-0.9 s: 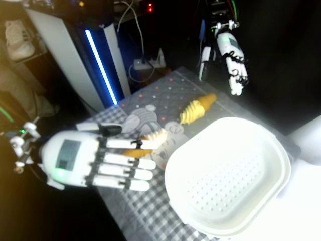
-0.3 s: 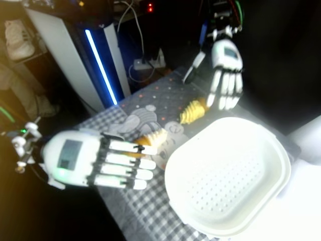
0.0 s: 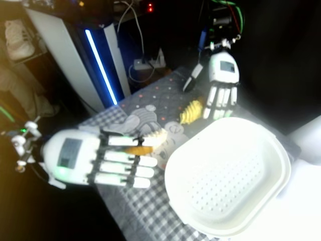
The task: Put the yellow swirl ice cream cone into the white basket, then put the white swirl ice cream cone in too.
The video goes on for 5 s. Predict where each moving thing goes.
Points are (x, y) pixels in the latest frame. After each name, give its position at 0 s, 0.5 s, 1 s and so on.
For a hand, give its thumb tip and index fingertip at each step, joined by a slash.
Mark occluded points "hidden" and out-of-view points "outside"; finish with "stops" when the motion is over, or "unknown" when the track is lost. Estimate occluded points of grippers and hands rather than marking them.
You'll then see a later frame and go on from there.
yellow swirl ice cream cone: (198, 109) (198, 109) (199, 110) (212, 126) (224, 141) (238, 155) (250, 162) (253, 165) stops
left robot hand: (123, 137)/(159, 142) (123, 136)/(159, 142) (123, 136)/(158, 142) (124, 137)/(159, 143) (125, 137)/(160, 143) (125, 131)/(160, 138) (126, 118)/(162, 122) (127, 125)/(164, 125) (130, 136)/(161, 137) (134, 137)/(166, 140) (136, 135)/(172, 139)
right robot hand: (185, 91)/(205, 118) (187, 99)/(204, 125) (190, 104)/(204, 123) (202, 116)/(222, 138) (214, 128)/(241, 153) (214, 124)/(251, 151) (196, 91)/(233, 107) (187, 75)/(220, 82) stops

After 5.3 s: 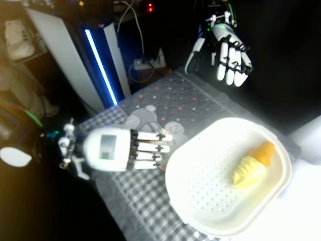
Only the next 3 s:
white swirl ice cream cone: (145, 144) (145, 145) (138, 146) (130, 146) (176, 139) (194, 157) (190, 173)
left robot hand: (136, 135)/(172, 138) (132, 140)/(160, 144) (123, 142)/(149, 148) (112, 144)/(139, 152) (164, 134)/(192, 140) (186, 133)/(236, 141) (149, 126)/(210, 62)
right robot hand: (186, 73)/(220, 80) (187, 74)/(220, 82) (187, 75)/(220, 83) (187, 76)/(221, 84) (188, 74)/(223, 82) (188, 75)/(221, 83) (189, 59)/(225, 59)

